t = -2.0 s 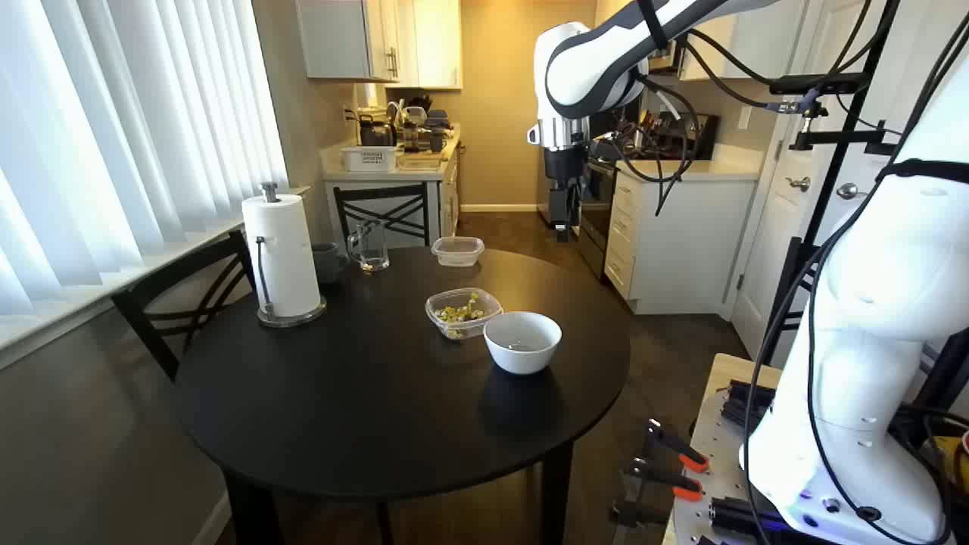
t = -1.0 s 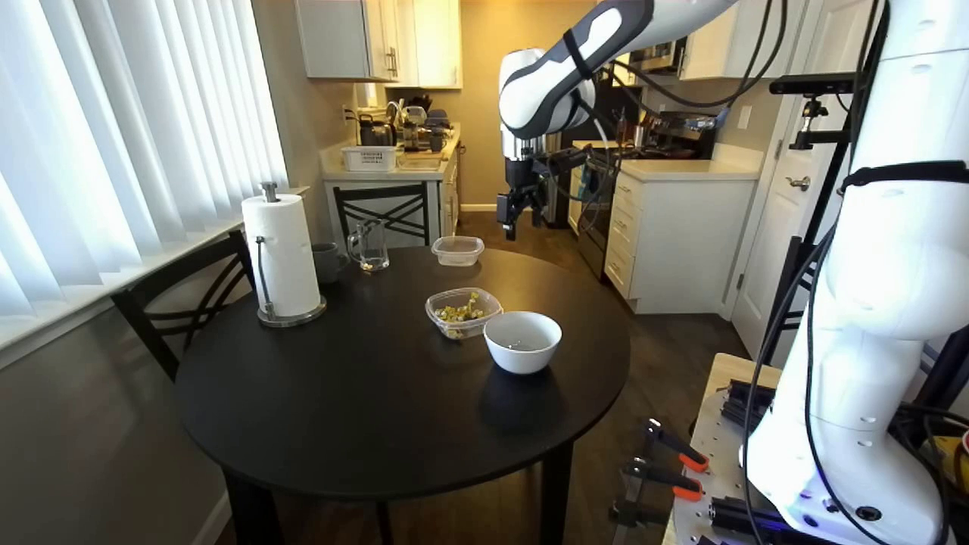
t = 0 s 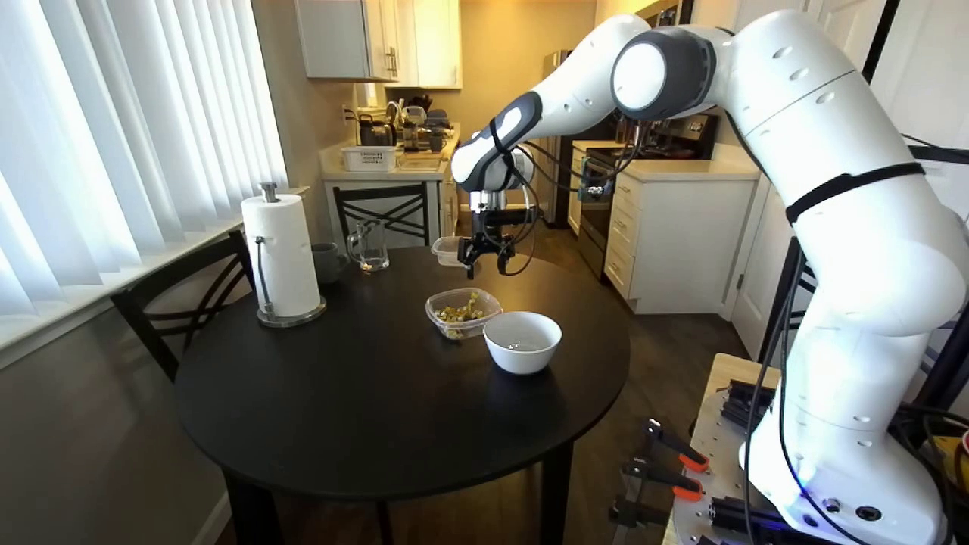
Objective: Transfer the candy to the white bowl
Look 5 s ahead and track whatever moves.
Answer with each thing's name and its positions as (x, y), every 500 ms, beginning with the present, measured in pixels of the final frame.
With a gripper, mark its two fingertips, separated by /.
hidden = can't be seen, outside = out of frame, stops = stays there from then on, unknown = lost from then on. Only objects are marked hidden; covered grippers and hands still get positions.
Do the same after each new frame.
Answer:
clear plastic candy container: (463, 312) (463, 312) (463, 312) (463, 312) (464, 312) (472, 310) (491, 297) (509, 285) (520, 263) (522, 261) (525, 269)
gold-wrapped candy: (460, 315) (460, 315) (460, 315) (460, 315) (461, 315) (471, 313) (489, 302) (506, 291) (514, 271) (519, 270) (523, 279)
gripper: (502, 274)/(473, 279) (501, 287)/(472, 292) (501, 286)/(472, 291) (511, 291)/(482, 296) (515, 300)/(489, 307) (508, 309)/(496, 312) (513, 300)/(511, 301) (536, 284)/(535, 285) (545, 264)/(544, 265) (558, 254)/(556, 254) (553, 270)/(551, 271)

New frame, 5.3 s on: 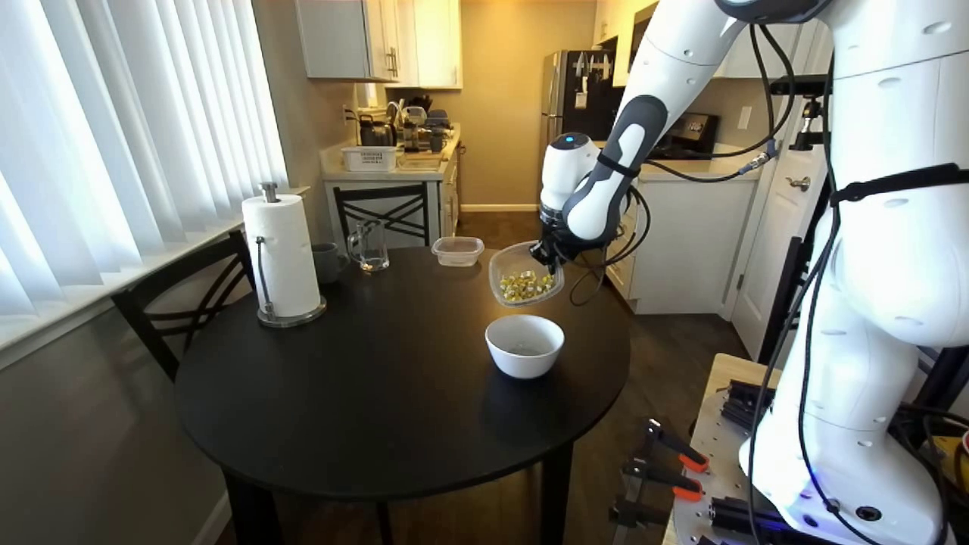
clear plastic candy container: (527, 274) (536, 251) (545, 229) (499, 247) (498, 269) (510, 263) (509, 265) (523, 273) (564, 280) (597, 280) (600, 274)
gold-wrapped candy: (525, 285) (536, 263) (547, 241) (499, 258) (497, 280) (510, 276) (509, 278) (523, 284) (563, 289) (596, 289) (600, 285)
gripper: (554, 272)/(552, 272) (588, 252)/(586, 252) (577, 216)/(575, 217) (534, 236)/(532, 237) (532, 256)/(530, 257) (542, 245)/(540, 246) (541, 248)/(539, 249) (545, 249)/(543, 250) (593, 260)/(591, 261) (629, 258)/(627, 259) (634, 250)/(632, 251)

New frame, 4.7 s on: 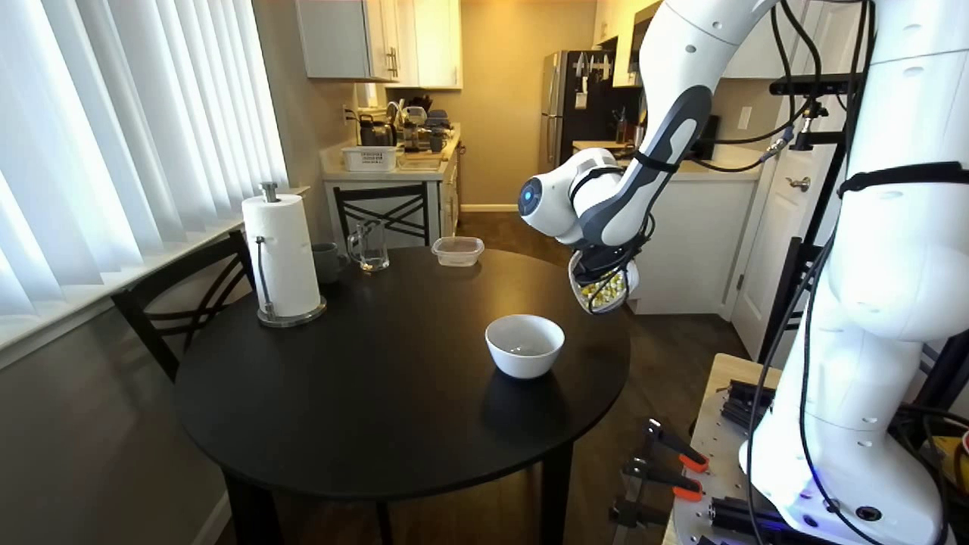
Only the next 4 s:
clear plastic candy container: (603, 279) (598, 270) (583, 261) (566, 251) (562, 248) (568, 250) (572, 253) stops
gold-wrapped candy: (603, 289) (598, 282) (582, 275) (564, 268) (548, 285) (534, 324) (525, 347) stops
gripper: (631, 256)/(630, 257) (631, 244)/(629, 245) (603, 229)/(600, 230) (589, 211)/(587, 212) (587, 213)/(585, 214) (592, 215)/(590, 216) (592, 217)/(591, 219) stops

